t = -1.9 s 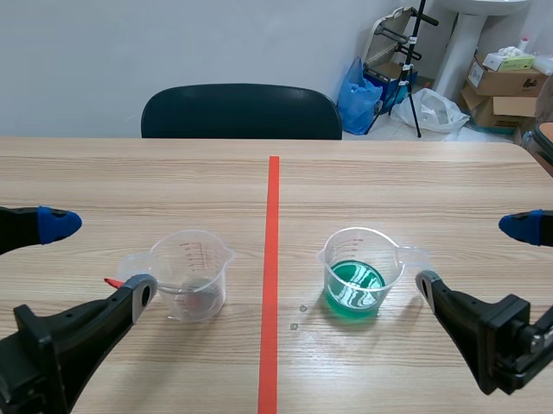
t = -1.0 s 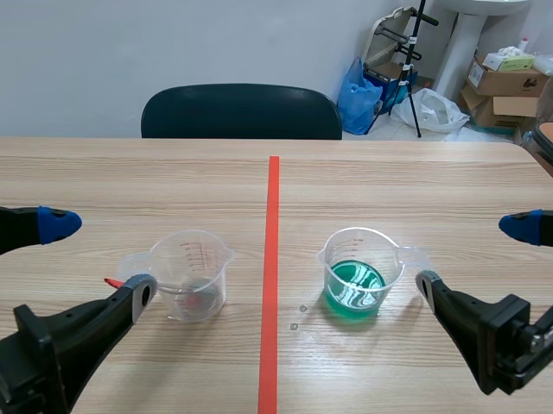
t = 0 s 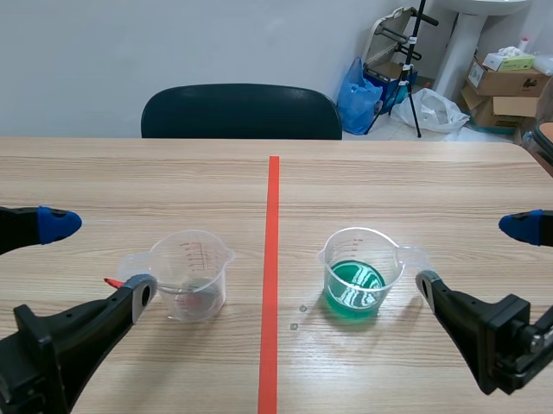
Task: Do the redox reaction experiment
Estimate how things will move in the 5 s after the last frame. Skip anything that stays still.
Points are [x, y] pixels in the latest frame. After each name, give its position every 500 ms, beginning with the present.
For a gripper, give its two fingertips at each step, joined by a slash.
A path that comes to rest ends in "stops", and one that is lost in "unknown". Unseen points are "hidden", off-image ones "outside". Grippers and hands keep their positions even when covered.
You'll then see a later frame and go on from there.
metal plate with red-taped hook: [175, 292] [175, 292] [175, 292] [175, 292] [175, 292] [175, 292] [175, 292] [175, 292] [175, 292] [175, 287] [179, 273]
robot's left gripper: [77, 226]/[144, 278] [77, 226]/[144, 278] [77, 226]/[144, 278] [51, 238]/[125, 297] outside/[1, 408] outside outside stops
robot's right gripper: [435, 273]/[514, 226] [435, 272]/[514, 224] [431, 265]/[510, 216] [401, 261]/[473, 205] [330, 272]/[395, 198] [258, 301]/[308, 209] [205, 304]/[254, 210] [147, 322]/[193, 225] [124, 301]/[173, 212] [125, 274]/[161, 211] [136, 235]/[143, 223]

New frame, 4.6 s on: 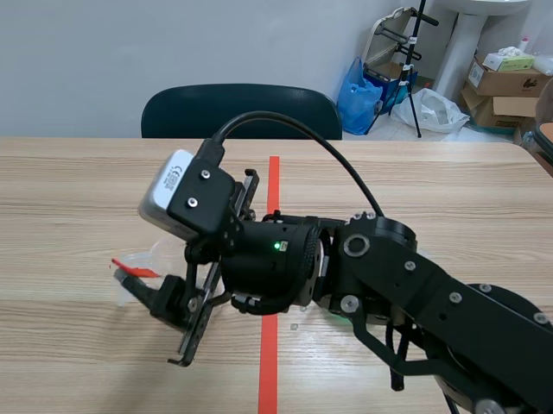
metal plate with red-taped hook: [175, 286] [180, 269] [184, 252] [182, 226] [161, 196] [156, 175] stops
robot's right gripper: [131, 261]/[158, 214] [137, 232]/[142, 225] [162, 208]/[163, 206] [150, 170]/[152, 168] [122, 116]/[124, 114] [118, 83]/[121, 81] stops

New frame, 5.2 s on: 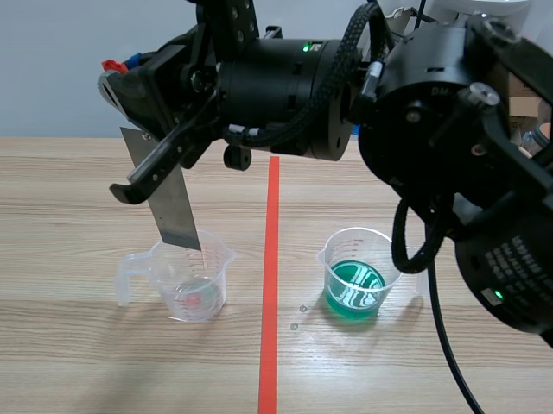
metal plate with red-taped hook: [156, 174] [156, 174] [156, 174] [165, 174] [226, 168] [310, 160] [365, 166] [383, 171] [402, 176] stops
robot's right gripper: [118, 81]/[121, 79] [118, 81]/[121, 79] [118, 81]/[121, 79] [124, 78]/[127, 77] [212, 53]/[214, 51] [313, 67]/[315, 65] [389, 74]/[390, 73] [417, 92]/[418, 91] stops

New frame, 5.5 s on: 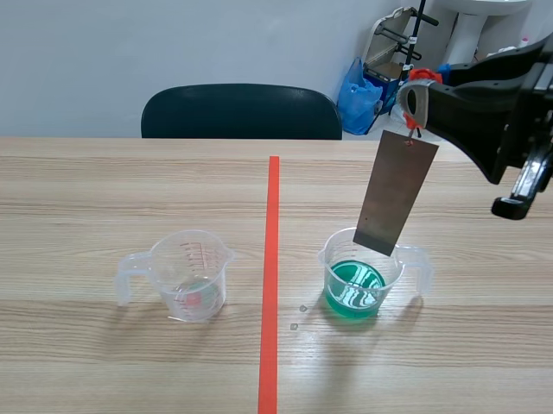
robot's left gripper: outside outside outside outside outside outside [101, 261]/[101, 261] [231, 229]/[231, 229] [304, 205]/[304, 205] [329, 199]/[329, 199] [329, 199]/[329, 199]

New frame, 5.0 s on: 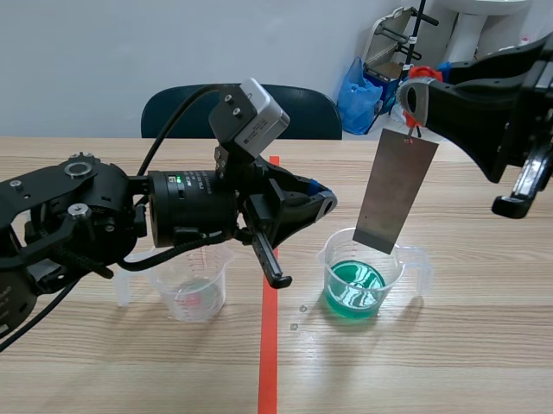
robot's left gripper: [329, 199]/[329, 199] [203, 204]/[203, 204] outside outside outside outside outside outside stops

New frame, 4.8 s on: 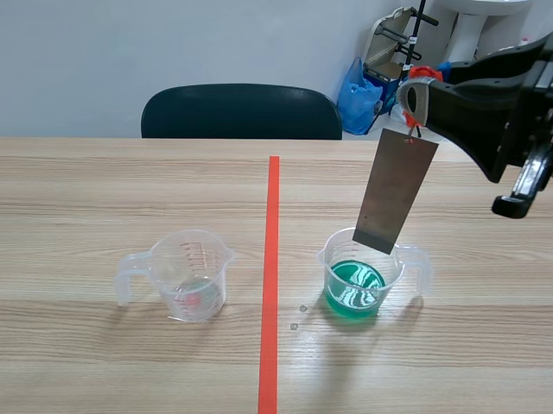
metal plate with red-taped hook: [397, 177] [397, 177] [397, 177] [397, 177] [397, 177] [384, 206] [379, 226] [371, 238] [368, 244] stops
robot's right gripper: [417, 86]/[419, 85] [417, 86]/[419, 85] [417, 86]/[419, 85] [417, 86]/[419, 85] [417, 87]/[419, 85] [403, 127]/[404, 126] [389, 164]/[390, 163] [376, 187]/[378, 185] [376, 196]/[377, 195] stops

